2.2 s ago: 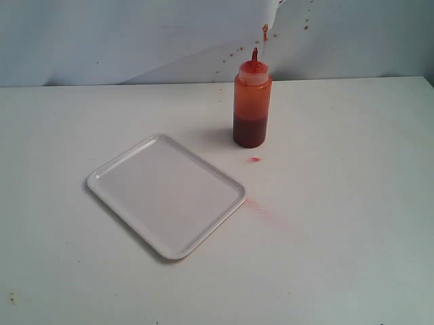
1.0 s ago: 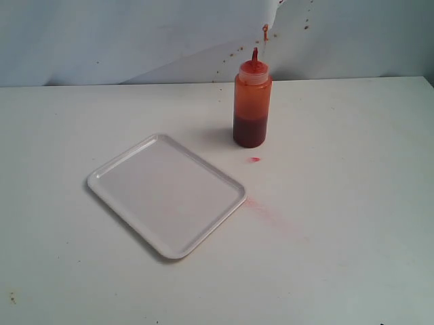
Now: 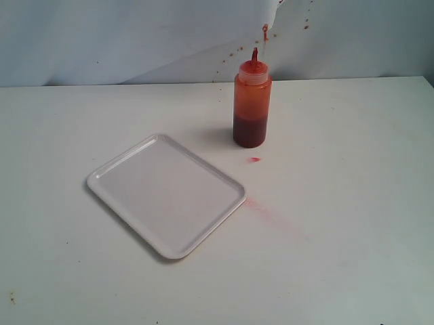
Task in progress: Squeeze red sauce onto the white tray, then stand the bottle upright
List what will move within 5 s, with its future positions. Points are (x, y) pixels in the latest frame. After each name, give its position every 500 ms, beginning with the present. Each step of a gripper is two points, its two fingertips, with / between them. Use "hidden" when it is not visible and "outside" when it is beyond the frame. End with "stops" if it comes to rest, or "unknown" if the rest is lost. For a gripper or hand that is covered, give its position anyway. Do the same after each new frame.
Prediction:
robot's left gripper: outside outside (126, 128)/(126, 128) (136, 89)/(136, 89) (146, 102)/(146, 102) (154, 117)/(154, 117) (187, 147)/(187, 147) (189, 149)/(189, 149) (177, 134)/(198, 155) (170, 126)/(196, 147) (184, 111)/(208, 141)

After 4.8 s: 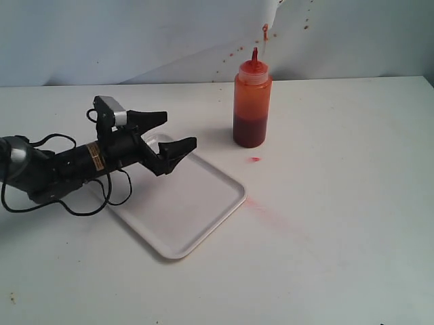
red sauce squeeze bottle: (252, 104) (252, 104) (252, 104) (252, 104) (252, 104) (252, 104) (252, 104) (252, 104) (252, 104) (248, 100) (242, 97)
robot's left gripper: (170, 116)/(197, 140) (190, 104)/(214, 135) (210, 108)/(233, 137) (231, 112)/(254, 143) (230, 111)/(256, 141) (232, 113)/(258, 141) (236, 114)/(261, 141) (239, 111)/(265, 136) (240, 116)/(265, 141) (240, 119)/(257, 136) (232, 116)/(251, 131)

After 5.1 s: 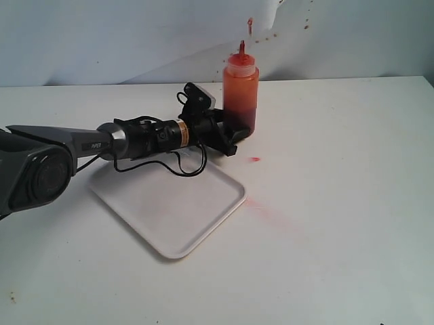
red sauce squeeze bottle: (240, 96) (223, 102) (219, 113) (221, 116) (220, 115) (222, 117) (231, 116) (220, 104) (176, 49) (114, 27) (59, 49)
white rectangular tray: (167, 194) (164, 196) (158, 200) stops
robot's left gripper: (230, 115)/(249, 130) (220, 121)/(233, 137) (217, 131)/(225, 151) (218, 131)/(224, 154) (217, 130)/(224, 156) (221, 123)/(229, 147) (238, 129)/(250, 152) (230, 122)/(239, 143) (201, 79)/(207, 99) (124, 48)/(133, 67) (65, 78)/(87, 105)

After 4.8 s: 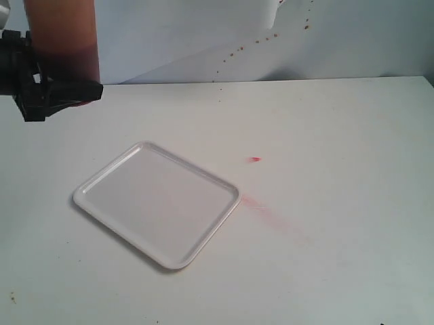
red sauce squeeze bottle: (64, 32) (52, 75) (55, 90) (57, 100) (63, 105) (73, 115) (73, 114) (71, 109) (74, 109) (81, 112) (88, 115)
robot's left gripper: (88, 61)/(102, 88) (48, 100)/(72, 131) (47, 115)/(68, 148) (46, 118)/(67, 152) (48, 116)/(65, 153) (51, 110)/(63, 151) (35, 71)/(39, 115) (38, 66)/(34, 109) (41, 67)/(32, 108) (44, 69)/(29, 107) (64, 70)/(45, 106)
robot's right gripper: outside outside outside outside outside outside outside outside (329, 33)/(329, 33) (219, 96)/(257, 64) (146, 136)/(184, 82)

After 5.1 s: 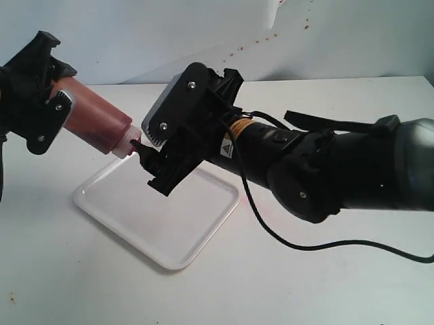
red sauce squeeze bottle: (89, 116) (88, 115) (88, 115) (86, 116) (86, 116) (86, 116) (85, 116) (86, 116) (85, 115) (83, 111) (80, 108)
robot's left gripper: (71, 70)/(52, 106) (70, 69)/(49, 104) (70, 69)/(48, 104) (67, 68)/(44, 102) (67, 69)/(44, 102) (67, 69)/(44, 102) (66, 69)/(43, 102) (67, 69)/(44, 102) (67, 69)/(44, 102) (56, 67)/(32, 100) (59, 67)/(35, 100)
robot's right gripper: (139, 140)/(177, 86) (123, 138)/(165, 89) (111, 131)/(165, 85) (112, 152)/(164, 103) (92, 139)/(141, 95) (60, 154)/(107, 105) (63, 153)/(107, 104) (78, 138)/(122, 93) (74, 143)/(119, 98) (59, 143)/(105, 100) (68, 165)/(108, 116)

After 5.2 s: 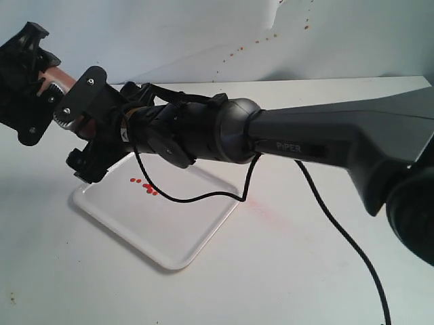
red sauce squeeze bottle: (79, 107) (85, 111) (86, 112) (86, 112) (86, 112) (86, 112) (86, 113) (85, 114) (81, 117) (85, 116) (85, 116)
robot's left gripper: (59, 61)/(38, 96) (61, 62)/(39, 97) (66, 65)/(44, 99) (66, 65)/(44, 99) (66, 65)/(44, 99) (66, 65)/(44, 99) (66, 65)/(43, 99) (67, 65)/(44, 99) (64, 70)/(39, 102) (68, 70)/(44, 103) (68, 70)/(44, 103)
robot's right gripper: (73, 154)/(112, 104) (76, 145)/(120, 98) (105, 135)/(151, 94) (106, 139)/(152, 97) (95, 127)/(125, 100) (120, 108)/(149, 85) (108, 154)/(139, 109) (59, 143)/(103, 99) (70, 144)/(113, 105) (83, 140)/(114, 112) (81, 142)/(111, 114)

